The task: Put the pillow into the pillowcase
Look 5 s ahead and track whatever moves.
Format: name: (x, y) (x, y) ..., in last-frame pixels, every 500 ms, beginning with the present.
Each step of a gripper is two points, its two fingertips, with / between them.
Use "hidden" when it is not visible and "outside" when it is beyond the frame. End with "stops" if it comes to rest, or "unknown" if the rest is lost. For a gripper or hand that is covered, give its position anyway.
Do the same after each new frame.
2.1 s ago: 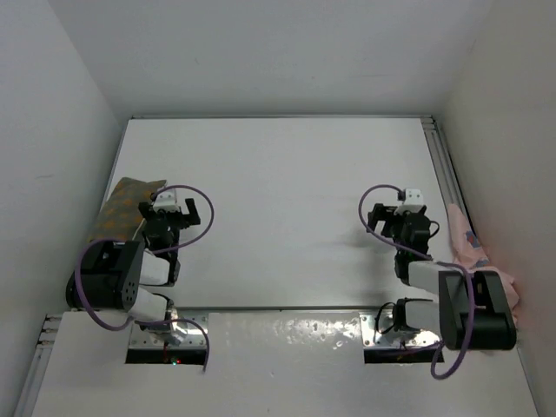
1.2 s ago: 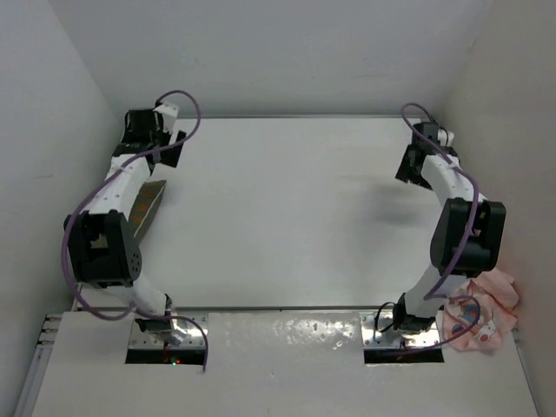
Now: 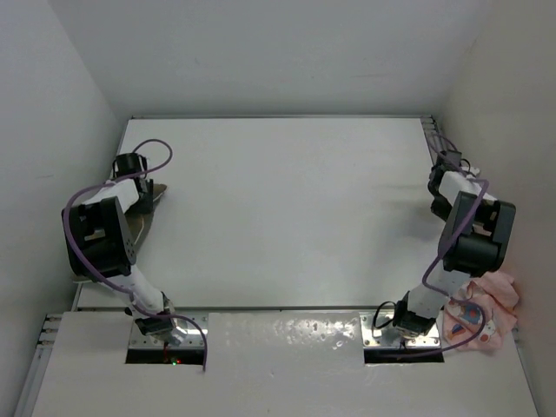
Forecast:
brown pillow with orange dots: (118, 230) (118, 230) (118, 230) (118, 230) (118, 230) (118, 230) (118, 230) (118, 230) (118, 231) (117, 233) (163, 226)
pink bunny-print pillowcase: (479, 290) (479, 290) (479, 290) (454, 272) (262, 159) (241, 258) (239, 264) (250, 259) (309, 229) (316, 224) (333, 222)
robot's left gripper: (132, 212)/(144, 212) (131, 195)/(161, 197) (130, 188)/(161, 190) (127, 178)/(158, 180) (123, 175)/(154, 176) (131, 169)/(160, 173) (188, 224)/(204, 244) (176, 209)/(197, 225) (161, 176)/(187, 190) (129, 212)/(156, 223) (178, 211)/(178, 212)
robot's right gripper: (451, 222)/(451, 222) (446, 215)/(474, 227) (455, 235)/(456, 235) (433, 189)/(433, 189) (310, 138)/(310, 138) (335, 180)/(351, 183) (302, 215)/(327, 208) (328, 215)/(328, 215) (385, 172)/(411, 182) (300, 209)/(324, 199) (337, 197)/(337, 197)

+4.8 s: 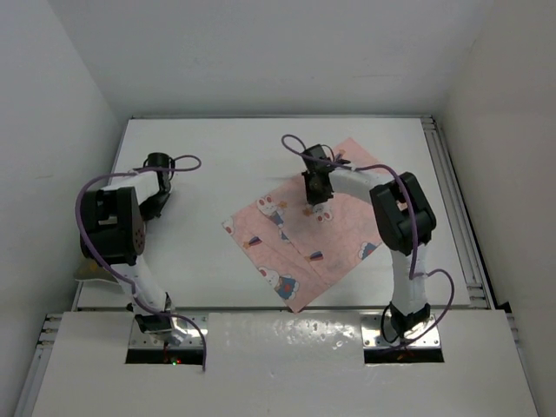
brown pillow with orange dots: (116, 232) (226, 218) (221, 221) (218, 219) (219, 218) (242, 218) (255, 208) (261, 212) (260, 215) (259, 212) (263, 207)
pink bunny-print pillowcase: (318, 222) (354, 222) (353, 222) (353, 222) (353, 222) (352, 217) (352, 212) stops
robot's left gripper: (144, 219)/(145, 220) (228, 232)/(228, 233) (231, 168)/(239, 196) (182, 188)/(202, 204) (192, 193)/(194, 194) (227, 189)/(229, 191) (229, 183)/(233, 184) (222, 188)/(250, 191) (263, 208)/(264, 236) (259, 200)/(262, 227) (250, 199)/(251, 227)
robot's right gripper: (315, 202)/(315, 202) (338, 196)/(344, 198) (333, 194)/(347, 193) (305, 218)/(319, 212) (312, 215)/(312, 215) (313, 194)/(313, 194) (313, 189)/(313, 189) (310, 180)/(310, 180) (308, 180)/(308, 180) (309, 187)/(309, 187) (309, 187)/(309, 187)

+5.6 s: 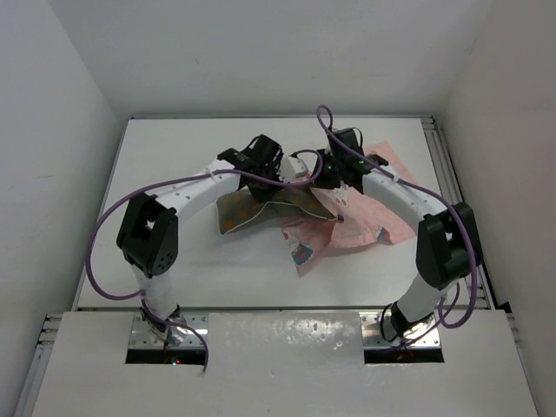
brown pillow with orange dots: (271, 201) (260, 195) (250, 183) (256, 199) (256, 206) (256, 208) (250, 209) (255, 218) (291, 215) (295, 215) (295, 218)
pink bunny-print pillowcase: (353, 208) (340, 199) (325, 191) (334, 190) (335, 190) (335, 189) (327, 178) (271, 154) (246, 164) stops
robot's left gripper: (268, 198)/(269, 200) (250, 185)/(251, 187) (234, 165)/(236, 166) (261, 188)/(262, 190) (254, 145)/(266, 154) (264, 167)/(279, 181) (264, 177)/(264, 177) (230, 198)/(230, 198) (227, 206)/(238, 213) (243, 176)/(256, 187) (247, 172)/(262, 183)
robot's right gripper: (308, 183)/(308, 183) (307, 166)/(307, 166) (299, 175)/(299, 175) (290, 174)/(290, 174) (296, 175)/(296, 175) (303, 178)/(305, 179) (299, 183)/(324, 189) (268, 170)/(268, 170) (287, 162)/(311, 166) (283, 206)/(307, 201) (282, 211)/(306, 204)

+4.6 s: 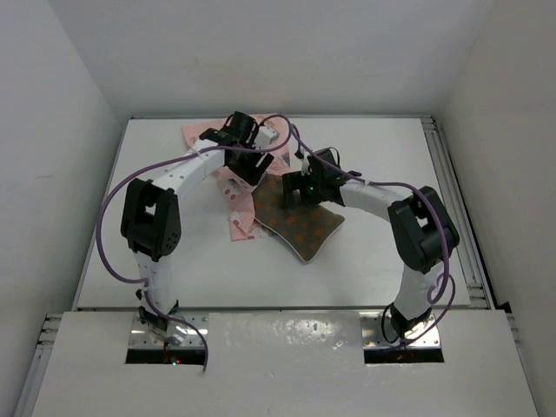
brown pillow with orange dots: (295, 215) (295, 218) (295, 218) (290, 215) (291, 202) (295, 190) (296, 187) (297, 187) (286, 200) (283, 195) (284, 195)
pink bunny-print pillowcase: (243, 165) (243, 165) (243, 165) (242, 165) (246, 172) (254, 171) (260, 171) (254, 167) (252, 165) (252, 155) (251, 153)
robot's left gripper: (244, 172)/(258, 183) (249, 173)/(263, 183) (258, 171)/(267, 178) (258, 175)/(258, 175) (258, 173)/(258, 173) (255, 165)/(255, 165) (267, 164)/(267, 164) (281, 167)/(281, 167) (258, 165)/(274, 178) (226, 205)/(243, 212) (234, 205)/(258, 210)
robot's right gripper: (283, 206)/(306, 200) (282, 210)/(306, 204) (284, 207)/(307, 200) (289, 207)/(289, 207) (293, 188)/(295, 188) (297, 169)/(300, 169) (297, 162)/(299, 162) (295, 161)/(296, 161) (286, 178)/(287, 179) (282, 174)/(284, 176) (282, 175)/(284, 176)

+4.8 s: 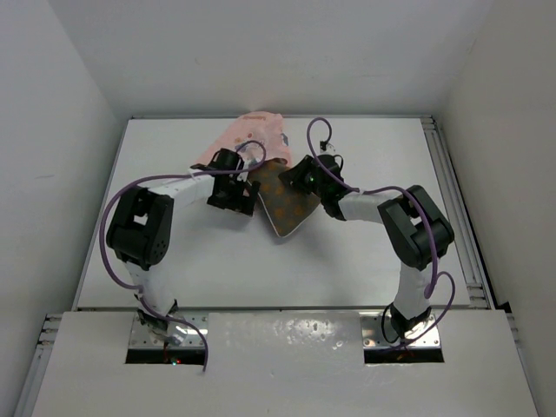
brown pillow with orange dots: (283, 195) (285, 195) (293, 166) (291, 163) (284, 187) (283, 196) (283, 196) (278, 196) stops
pink bunny-print pillowcase: (251, 154) (251, 153) (256, 154) (255, 166) (255, 181) (258, 190) (256, 190) (259, 186) (266, 177) (265, 173) (263, 174)
robot's left gripper: (227, 209)/(252, 216) (251, 204)/(251, 204) (272, 199)/(272, 199) (296, 193)/(296, 193) (269, 194)/(272, 198) (267, 172)/(274, 184) (272, 169)/(276, 173) (279, 165)/(279, 165) (284, 163)/(284, 163) (285, 172)/(286, 174) (272, 169)/(272, 169)
robot's right gripper: (282, 175)/(284, 176) (282, 174)/(283, 176) (298, 138)/(299, 139) (297, 137)/(299, 139) (275, 160)/(281, 163) (298, 168)/(320, 176) (303, 179)/(323, 188) (291, 199)/(291, 199) (286, 186)/(286, 186) stops

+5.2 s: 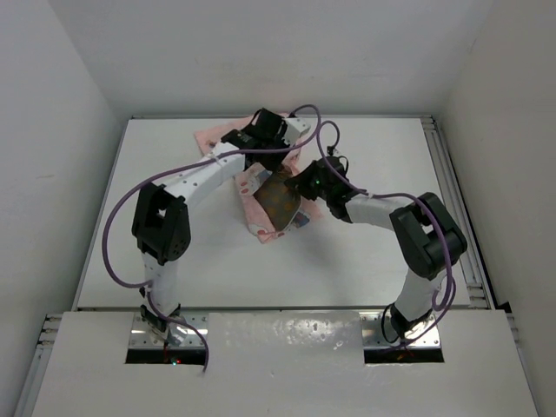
brown pillow with orange dots: (275, 193) (275, 190) (277, 193) (277, 193) (277, 193) (293, 174) hidden hidden hidden hidden hidden
pink bunny-print pillowcase: (262, 174) (266, 172) (263, 170) (263, 170) (263, 170) (281, 162) (294, 161) (301, 127) (274, 123) (228, 178) (244, 188)
robot's left gripper: (280, 165)/(280, 165) (272, 173)/(281, 184) (257, 223)/(261, 240) (246, 216)/(256, 241) (252, 232)/(252, 232) (264, 171)/(264, 171) (254, 102)/(254, 102) (226, 34)/(226, 34) (201, 32)/(201, 32) (203, 64)/(203, 64) (218, 73)/(218, 73)
robot's right gripper: (288, 181)/(288, 181) (285, 181)/(301, 192) (323, 187)/(337, 192) (303, 212)/(322, 214) (314, 212)/(314, 212) (331, 176)/(331, 176) (344, 106)/(344, 106) (376, 28)/(376, 28) (370, 61)/(370, 61) (420, 59)/(420, 59) (268, 183)/(288, 158)

